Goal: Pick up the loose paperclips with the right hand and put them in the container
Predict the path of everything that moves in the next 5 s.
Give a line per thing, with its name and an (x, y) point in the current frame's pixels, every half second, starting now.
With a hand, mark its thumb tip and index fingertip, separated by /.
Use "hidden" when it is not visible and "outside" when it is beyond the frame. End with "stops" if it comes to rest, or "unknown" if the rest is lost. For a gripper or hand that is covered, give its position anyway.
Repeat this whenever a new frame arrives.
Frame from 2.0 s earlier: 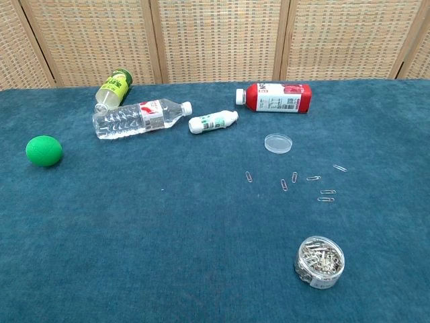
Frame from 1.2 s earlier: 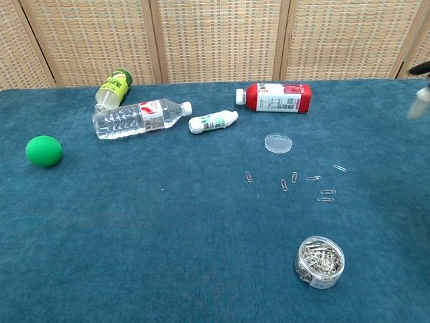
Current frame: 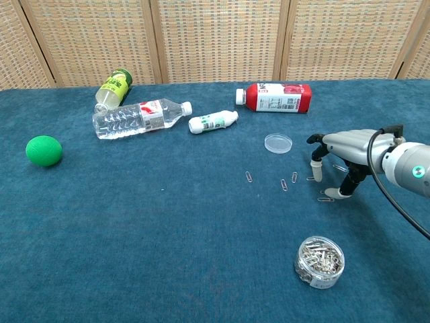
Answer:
silver paperclip: (328, 192) (328, 192) (327, 190) (328, 188) (330, 182) (326, 204) (324, 244) (321, 254) stops
silver and black robot hand: (326, 192)/(318, 180) (327, 196)/(322, 188) (327, 196)/(323, 190) (328, 191)/(325, 188) (330, 184)/(327, 182) (327, 205)/(323, 204) (329, 247)/(320, 240) (340, 241)/(312, 218) (333, 199)/(312, 177) (328, 186)/(322, 175) (328, 195)/(324, 186)

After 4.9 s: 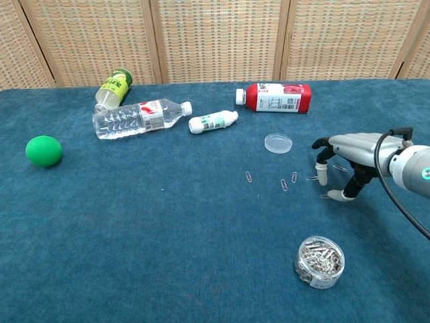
silver paperclip: (329, 196) (329, 196) (329, 195) (329, 191) (329, 184) (321, 196) (314, 225) (317, 245) (329, 245) (331, 241) (327, 248)
silver and black robot hand: (329, 193)/(324, 184) (327, 201)/(323, 193) (327, 197)/(324, 194) (326, 194)/(323, 192) (327, 186)/(323, 186) (320, 198)/(316, 200) (313, 227)/(308, 228) (317, 247)/(313, 248) (328, 247)/(324, 248) (331, 241)/(325, 238) (333, 226)/(320, 208)

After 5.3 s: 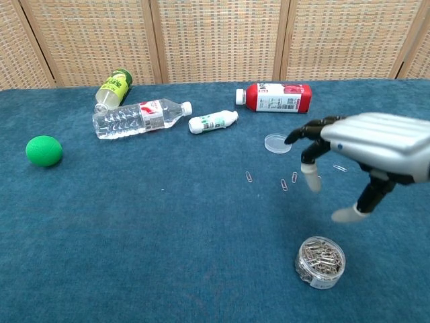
silver paperclip: (314, 178) (314, 178) (314, 178) (314, 178) (314, 178) (314, 178) (315, 178) (318, 174) (319, 171) (317, 213) (319, 246)
silver and black robot hand: (333, 217)/(316, 190) (336, 177)/(326, 156) (323, 162)/(321, 152) (314, 174)/(311, 166) (313, 177)/(310, 170) (312, 181)/(309, 175) (312, 182)/(312, 178) (314, 178)/(315, 174) (315, 175)/(316, 171) (314, 217)/(314, 213) (318, 250)/(316, 246)

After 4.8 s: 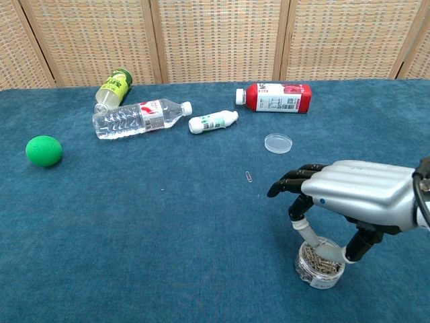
silver paperclip: hidden (294, 177) hidden (294, 177) (294, 177) (294, 177) (294, 177) (301, 177) (314, 177) (325, 184) (327, 185)
clear round plastic lid: (278, 143) (278, 143) (278, 143) (278, 143) (278, 143) (278, 143) (278, 143) (280, 144) (285, 144) (292, 143) (294, 143)
silver and black robot hand: (316, 250)/(315, 245) (319, 252)/(318, 247) (324, 254)/(306, 235) (316, 212)/(296, 190) (302, 175)/(290, 159) (292, 151)/(286, 165) (294, 153)/(290, 170) (302, 156)/(299, 173) (318, 157)/(316, 176) (335, 162)/(334, 184) (330, 165)/(325, 166)

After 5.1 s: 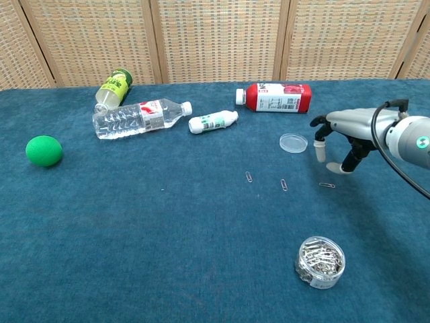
silver paperclip: (327, 185) (327, 185) (327, 185) (327, 185) (326, 186) (326, 186) (327, 181) (327, 178) (320, 183) (322, 208) (330, 241)
silver and black robot hand: (328, 166)/(322, 161) (324, 178)/(319, 168) (326, 184)/(323, 175) (326, 189)/(324, 180) (325, 190)/(325, 184) (325, 189)/(325, 184) (326, 183)/(326, 180) (327, 180)/(326, 178) (321, 185)/(319, 182) (322, 210)/(319, 207) (330, 244)/(327, 240)

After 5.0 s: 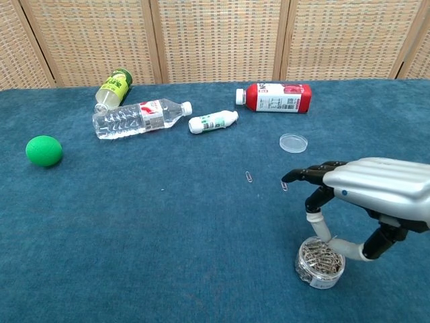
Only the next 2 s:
silver paperclip: (330, 241) (322, 248) (318, 256) stops
silver and black robot hand: (330, 244)/(327, 240) (323, 251)/(319, 247) (319, 257)/(315, 251) (332, 234)/(316, 208) (377, 168)/(323, 82)

